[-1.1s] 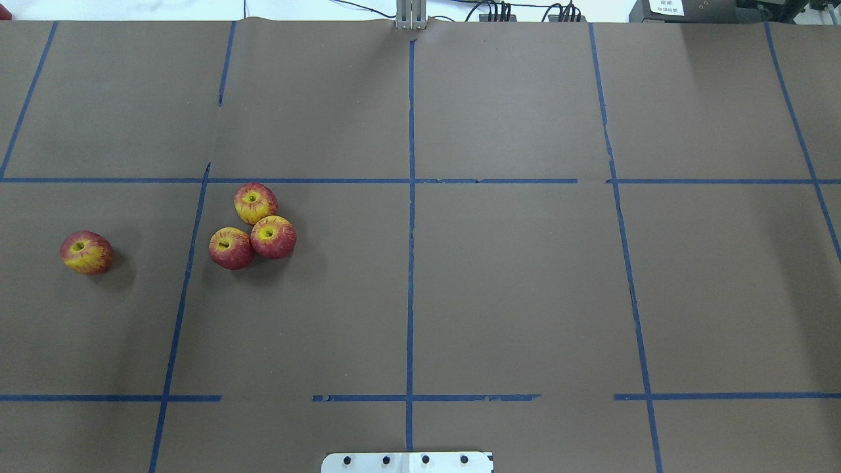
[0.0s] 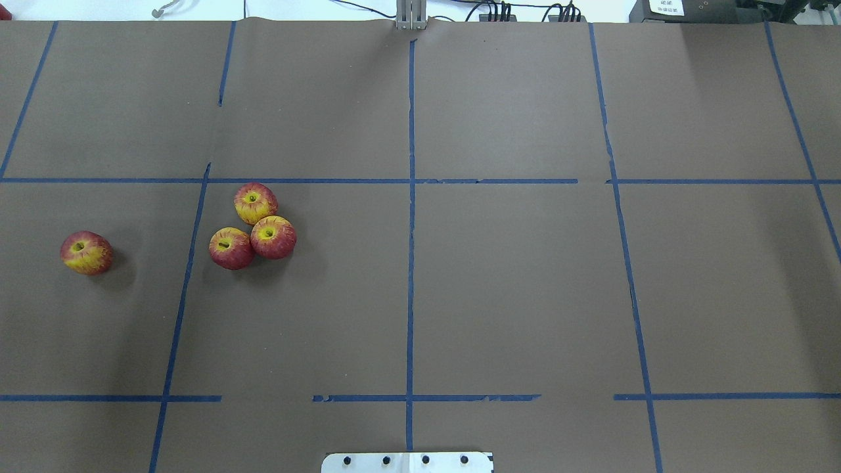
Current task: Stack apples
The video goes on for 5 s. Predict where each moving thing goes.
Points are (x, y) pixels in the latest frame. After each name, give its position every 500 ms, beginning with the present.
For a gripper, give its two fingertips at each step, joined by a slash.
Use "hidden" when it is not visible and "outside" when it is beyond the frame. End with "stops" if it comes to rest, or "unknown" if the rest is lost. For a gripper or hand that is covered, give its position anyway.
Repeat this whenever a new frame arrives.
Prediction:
red-yellow apple: (87, 252) (87, 252) (87, 252) (87, 252) (87, 252) (93, 243) (109, 222) (161, 215) (229, 215) (239, 218) (240, 218)
black robot gripper: outside outside (67, 229)/(53, 225) (82, 236)/(61, 232) (103, 247)/(73, 243) (118, 239)/(82, 236) (134, 215)/(96, 213) (185, 206)/(148, 208) (251, 205)/(215, 210) (261, 206)/(225, 213) (245, 199)/(211, 203)

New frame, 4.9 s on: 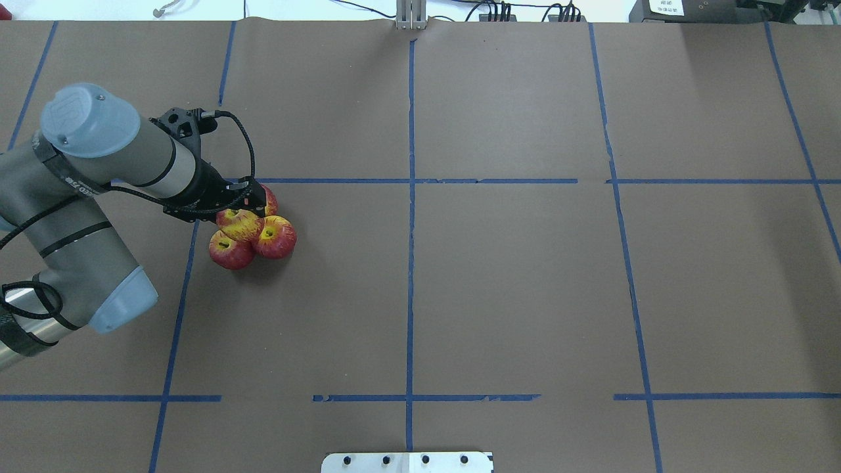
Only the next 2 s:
black robot gripper: (263, 206)/(226, 213) (201, 179)/(173, 178) (139, 152)/(120, 144) outside outside

